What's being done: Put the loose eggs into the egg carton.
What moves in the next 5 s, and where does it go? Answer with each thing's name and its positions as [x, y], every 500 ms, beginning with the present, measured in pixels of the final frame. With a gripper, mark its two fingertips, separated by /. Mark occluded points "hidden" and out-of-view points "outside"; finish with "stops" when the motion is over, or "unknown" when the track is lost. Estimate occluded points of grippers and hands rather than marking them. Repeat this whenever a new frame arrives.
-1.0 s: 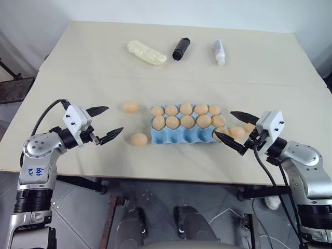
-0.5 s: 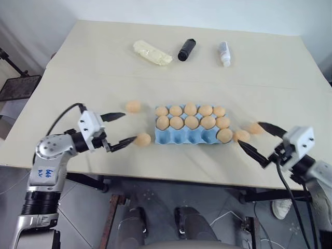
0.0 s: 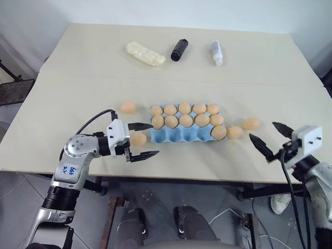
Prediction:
brown egg: [251, 124] [248, 115] [243, 104] [219, 113] [213, 121] [206, 129] [203, 133] [202, 132] [201, 132] [206, 134] [207, 134]
brown egg: [234, 132] [233, 131] [231, 128] [231, 128] [231, 128] [231, 128] [234, 127] [239, 125] [234, 116] [194, 127] [191, 135]
left gripper: [154, 126]/[159, 151] [148, 126]/[155, 151] [141, 125]/[150, 149] [139, 126]/[147, 148] [147, 126]/[154, 149] [155, 126]/[161, 150] [151, 124]/[158, 148] [141, 124]/[150, 146] [131, 125]/[142, 145] [128, 125]/[138, 145] [117, 128]/[129, 148]
right gripper: [272, 122]/[249, 133] [256, 107]/[237, 118] [242, 94]/[228, 104] [223, 104]/[211, 115] [241, 115]/[225, 128] [258, 126]/[239, 140] [255, 124]/[238, 138] [251, 119]/[236, 132] [238, 109]/[225, 121] [203, 119]/[193, 133] [229, 126]/[217, 148]

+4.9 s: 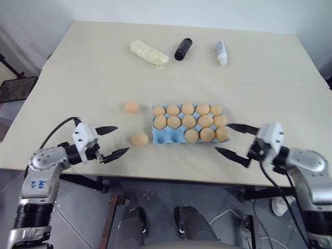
brown egg: [140, 140] [141, 138] [141, 135] [158, 125] [171, 132] [176, 135] stops
brown egg: [132, 107] [132, 107] [132, 107] [134, 107] [135, 107] [132, 107] [133, 107] [133, 107] [134, 107] [133, 111] [152, 125]
left gripper: [118, 128]/[129, 148] [115, 129]/[126, 147] [132, 128]/[141, 142] [159, 118]/[167, 132] [174, 117]/[181, 137] [159, 118]/[169, 139] [107, 120]/[124, 135] [119, 102]/[136, 114] [132, 99]/[144, 108] [137, 103]/[144, 113] [156, 113]/[162, 127]
right gripper: [226, 125]/[215, 147] [242, 132]/[229, 154] [231, 131]/[219, 154] [227, 132]/[214, 154] [231, 128]/[216, 151] [229, 124]/[213, 147] [222, 121]/[208, 144] stops

